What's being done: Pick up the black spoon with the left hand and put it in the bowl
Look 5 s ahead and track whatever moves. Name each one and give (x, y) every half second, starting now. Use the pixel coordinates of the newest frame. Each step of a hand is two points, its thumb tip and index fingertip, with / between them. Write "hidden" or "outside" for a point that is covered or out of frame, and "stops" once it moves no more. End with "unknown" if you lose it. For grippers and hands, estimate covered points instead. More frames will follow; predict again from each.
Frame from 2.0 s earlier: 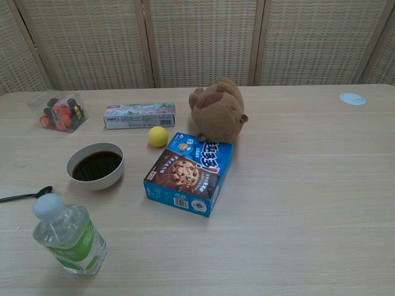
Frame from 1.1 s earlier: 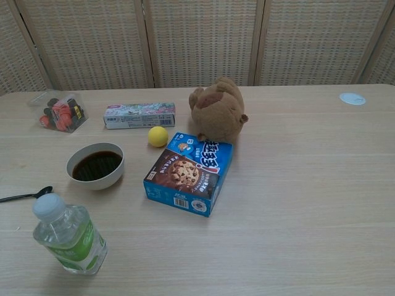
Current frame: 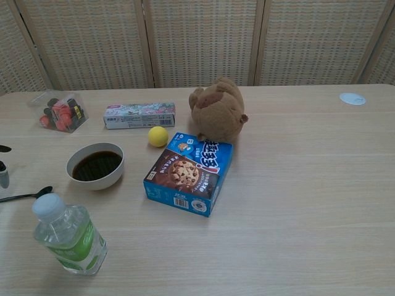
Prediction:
black spoon: (27, 195) (27, 195) (27, 195) (27, 195) (26, 196) (26, 197) (26, 194) (21, 174) (30, 143) (56, 137) (73, 144)
left robot hand: (0, 199)/(5, 186) (1, 199)/(9, 187) (5, 200)/(12, 190) (5, 203)/(11, 194) (6, 203)/(11, 196) (7, 202)/(11, 196) (7, 198)/(11, 193) (1, 176)/(3, 171) (9, 138)/(15, 132) (38, 122)/(44, 117) (60, 126)/(67, 123)

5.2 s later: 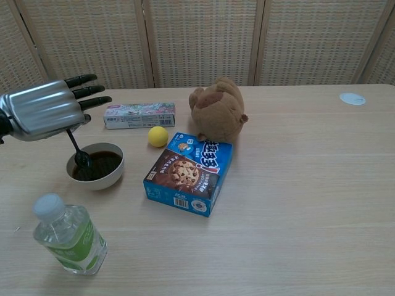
black spoon: (76, 147) (87, 155) (102, 155) (98, 152) (103, 154) (104, 153) (94, 155) (103, 156) (95, 156) (90, 156) (92, 158)
left robot hand: (65, 128)/(72, 126) (78, 138)/(85, 136) (95, 141)/(102, 139) (90, 136)/(98, 134) (95, 139)/(102, 137) (95, 138)/(103, 135) (85, 139)/(93, 137) (96, 142)/(103, 139) (85, 138)/(92, 135) (72, 135)/(94, 125) (50, 135)/(87, 108)

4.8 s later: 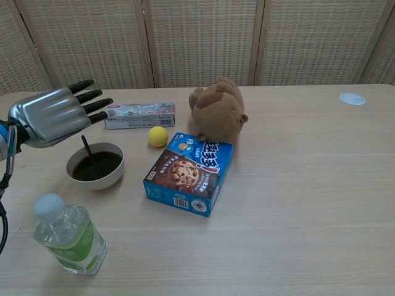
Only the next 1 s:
left robot hand: (67, 134)/(104, 117) (25, 136)/(63, 94) outside

